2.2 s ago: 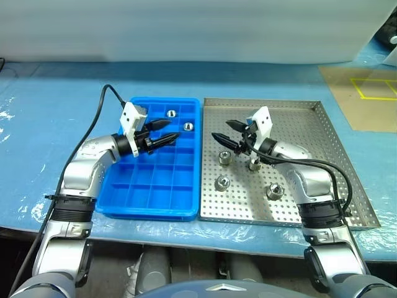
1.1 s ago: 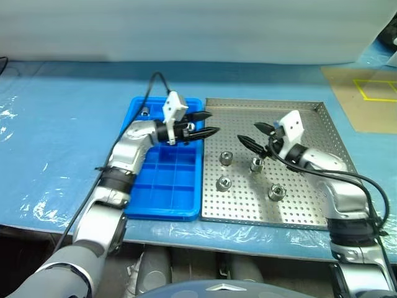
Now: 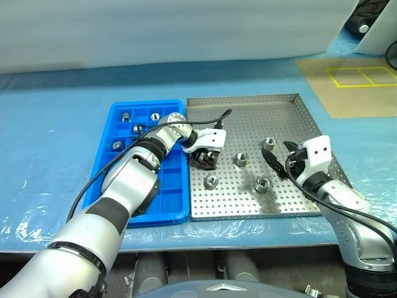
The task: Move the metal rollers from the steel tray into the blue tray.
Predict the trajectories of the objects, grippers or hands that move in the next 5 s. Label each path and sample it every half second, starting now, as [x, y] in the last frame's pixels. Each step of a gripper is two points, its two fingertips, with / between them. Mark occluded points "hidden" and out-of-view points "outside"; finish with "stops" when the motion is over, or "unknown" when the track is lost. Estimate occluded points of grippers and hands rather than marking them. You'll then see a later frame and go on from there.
metal roller: [212, 158] [210, 155] [214, 137] [170, 137] [146, 154] [137, 165] [133, 169] [131, 170] hidden hidden hidden
metal roller: [212, 182] [210, 182] [210, 182] [225, 185] [232, 186] [233, 186] [231, 185] [225, 183] [215, 182] [211, 181] [208, 179]
metal roller: [242, 160] [240, 159] [239, 159] [258, 166] hidden hidden [265, 168] [258, 165] [245, 161] [240, 159] [236, 158]
metal roller: [262, 184] [261, 184] [261, 183] [277, 194] hidden hidden [284, 198] [277, 193] [266, 187] [260, 184] [257, 181]
metal roller: [269, 144] [268, 143] [267, 143] hidden [305, 160] [304, 159] [303, 158] hidden hidden [267, 143] [263, 141]
metal roller: hidden hidden hidden [351, 218] [354, 223] [355, 224] [354, 221] [343, 212] [329, 204] hidden hidden
left gripper: [217, 159]/[215, 168] [217, 156]/[215, 165] [222, 132]/[219, 146] [178, 129]/[176, 145] [152, 144]/[155, 159] [143, 149]/[148, 166] [155, 136]/[162, 158] [200, 129]/[201, 151] [225, 152]/[216, 173] [224, 170]/[212, 187] [222, 178]/[214, 188]
right gripper: [283, 142]/[262, 148] [283, 140]/[261, 146] [266, 129]/[245, 138] [203, 121]/[195, 141] [181, 128]/[176, 151] [178, 133]/[175, 154] [189, 129]/[184, 150] [225, 128]/[214, 146] [262, 143]/[245, 158] [268, 152]/[249, 164] [270, 152]/[250, 163]

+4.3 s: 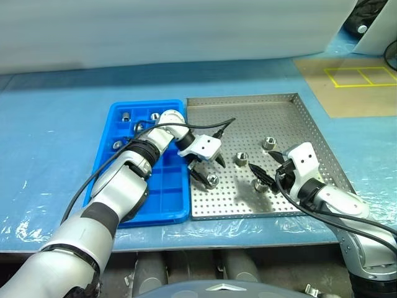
metal roller: [212, 181] [209, 180] [207, 178] [207, 179] [212, 177] [211, 177] [209, 178] [208, 176] [204, 167] [190, 159] [158, 154]
metal roller: [262, 184] [258, 182] [254, 180] [256, 181] [262, 184] [261, 184] [261, 183] [257, 181] [257, 181] [264, 186] [273, 191]
metal roller: [269, 143] [265, 142] [261, 140] [262, 141] [269, 143] [268, 143] [267, 142] [263, 142] [263, 141] [272, 145] [283, 149]
left gripper: [225, 167]/[211, 187] [223, 175]/[213, 187] [221, 183]/[216, 188] [217, 168]/[215, 170] [222, 140]/[218, 147] [223, 155]/[213, 171] [223, 171]/[207, 191] [218, 173]/[208, 188] [215, 165]/[206, 178] [200, 155]/[193, 168] [168, 147]/[162, 162]
right gripper: [268, 151]/[249, 164] [269, 152]/[250, 164] [270, 152]/[251, 163] [264, 151]/[244, 163] [259, 155]/[241, 167] [259, 160]/[240, 171] [261, 163]/[241, 173] [262, 163]/[243, 173] [249, 162]/[233, 177] [229, 160]/[219, 180] [205, 155]/[200, 177]

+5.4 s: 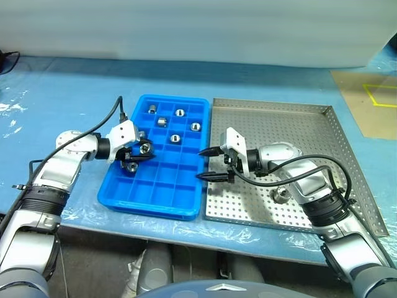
metal roller: [131, 167] [130, 168] [130, 168] hidden hidden [104, 185] [95, 191] [90, 195] [91, 195] [101, 189] [116, 179]
metal roller: [146, 150] [153, 151] [153, 153] hidden hidden [126, 164] [118, 168] [112, 171] [114, 171] [124, 167] [139, 160]
metal roller: [262, 169] hidden hidden hidden [249, 163] [239, 158] [226, 156] [222, 154] [223, 155] [205, 156] [174, 158]
metal roller: [282, 195] [280, 195] [278, 193] [274, 191] [269, 189] [260, 183] [248, 177] [244, 175] [245, 175] [254, 180] [268, 188]
metal roller: hidden hidden hidden hidden [280, 148] [261, 140] [251, 137] [246, 135] [247, 135] hidden hidden
left gripper: [153, 142]/[155, 156] [157, 137]/[160, 156] [170, 131]/[176, 152] [196, 124]/[201, 146] [222, 117]/[226, 140] [239, 138]/[244, 161] [239, 149]/[246, 166] [229, 151]/[231, 165] [228, 151]/[229, 164] [210, 152]/[210, 164] [179, 153]/[179, 167]
right gripper: [198, 153]/[195, 176] [202, 154]/[198, 176] [207, 153]/[202, 175] [219, 152]/[211, 172] [231, 151]/[219, 169] [268, 161]/[250, 176] [282, 168]/[262, 181] [281, 167]/[261, 181] [278, 165]/[258, 179] [259, 157]/[242, 172] [229, 146]/[218, 163]

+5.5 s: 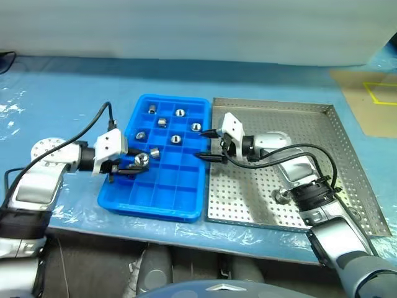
metal roller: [131, 168] [135, 166] [134, 166] hidden hidden [128, 169] hidden hidden [113, 178] hidden hidden
metal roller: [142, 160] [141, 180] [139, 184] [140, 190] [142, 191] [139, 192] hidden hidden hidden hidden [125, 201]
metal roller: [282, 196] [284, 198] [283, 197] [282, 196] [282, 196] [279, 194] [264, 186] [264, 184] [265, 186] [267, 184] [270, 141]
metal roller: hidden hidden [298, 156] hidden hidden hidden [273, 146] stops
metal roller: [352, 215] [353, 219] [352, 218] [351, 216] hidden hidden hidden [326, 195] stops
left gripper: [148, 154]/[148, 169] [146, 173]/[147, 189] [144, 171]/[145, 193] [153, 164]/[153, 186] [165, 153]/[167, 176] [197, 141]/[200, 163] [230, 152]/[229, 174] [230, 158]/[229, 181] [227, 168]/[226, 190] [221, 169]/[219, 192] [214, 161]/[214, 184]
right gripper: [198, 134]/[194, 155] [193, 139]/[189, 160] [197, 138]/[193, 159] [203, 137]/[198, 157] [209, 135]/[203, 155] [235, 138]/[225, 156] [271, 158]/[256, 174] [266, 172]/[251, 187] [269, 179]/[256, 189] [272, 177]/[259, 188] [274, 133]/[260, 143]

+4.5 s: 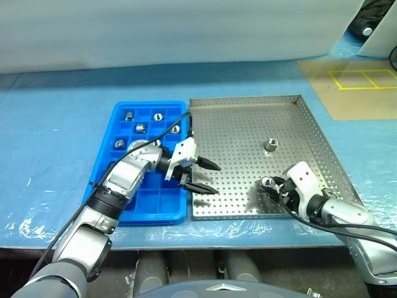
metal roller: hidden hidden hidden [136, 166] [142, 163] [139, 164] hidden hidden hidden [121, 173] [128, 169]
metal roller: hidden hidden hidden [159, 151] [165, 149] [162, 150] hidden hidden hidden [144, 156] [151, 153]
metal roller: hidden [125, 201] [133, 196] [145, 189] [150, 186] [148, 187] [132, 196] [130, 196] [130, 196] [132, 196] [138, 192]
metal roller: [267, 184] [270, 141] [231, 135] [187, 148] [177, 166] [174, 171] [158, 174] [156, 175] [156, 175] [158, 175] [165, 173]
metal roller: [271, 145] [270, 145] hidden hidden [307, 161] hidden [282, 149] [280, 148] [279, 147] [236, 135] [205, 138]
metal roller: [327, 196] [326, 196] [338, 206] [353, 220] [358, 227] hidden [332, 206] [329, 203] hidden [337, 206] [346, 214]
left gripper: [221, 169]/[219, 192] [214, 161]/[214, 184] [171, 148]/[175, 169] [125, 139]/[135, 160] [127, 143]/[138, 163] [159, 137]/[168, 157] [209, 135]/[214, 155] [219, 142]/[221, 163] [212, 145]/[215, 165] [177, 130]/[183, 150] [150, 137]/[156, 156]
right gripper: [272, 177]/[259, 188] [274, 133]/[260, 143] [234, 128]/[224, 140] [187, 141]/[183, 154] [178, 150]/[176, 169] [214, 126]/[205, 144] [275, 120]/[256, 132] [286, 133]/[265, 140] [280, 140]/[267, 146] [233, 128]/[223, 137] [199, 132]/[194, 144]

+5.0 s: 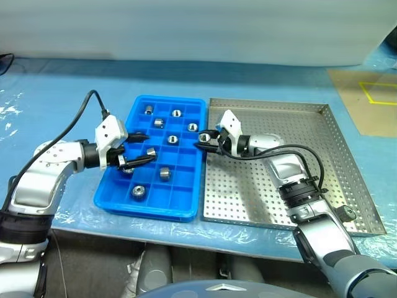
metal roller: [128, 169] [132, 167] [134, 167] [127, 170] [115, 178] [108, 182] [111, 181] [113, 181] hidden hidden hidden
metal roller: [151, 153] [155, 151] [157, 151] hidden [131, 160] [130, 161] hidden hidden hidden hidden hidden
metal roller: [138, 192] [142, 190] [143, 189] [138, 193] hidden hidden hidden hidden hidden [128, 202] [140, 194]
metal roller: [165, 173] [168, 171] [170, 171] [164, 173] hidden hidden [151, 179] [151, 179] [149, 180] [153, 179] [166, 174]
metal roller: [205, 138] [190, 147] [194, 158] [188, 156] hidden hidden hidden hidden hidden hidden hidden
metal roller: [346, 214] [349, 218] [350, 219] hidden [319, 194] [319, 193] [325, 193] [330, 193] [309, 169] [271, 154] [232, 167]
left gripper: [150, 137]/[156, 156] [148, 138]/[156, 158] [151, 135]/[159, 155] [193, 136]/[198, 157] [231, 148]/[233, 170] [240, 157]/[241, 179] [235, 160]/[236, 182] [234, 160]/[236, 182] [228, 159]/[229, 181] [207, 159]/[210, 181] [177, 164]/[182, 187]
right gripper: [199, 132]/[194, 144] [182, 142]/[179, 155] [187, 141]/[182, 160] [240, 138]/[229, 154] [297, 155]/[279, 167] [328, 171]/[306, 180] [333, 181]/[316, 187] [333, 183]/[319, 188] [310, 159]/[297, 166] [269, 144]/[259, 153] [226, 158]/[224, 170]

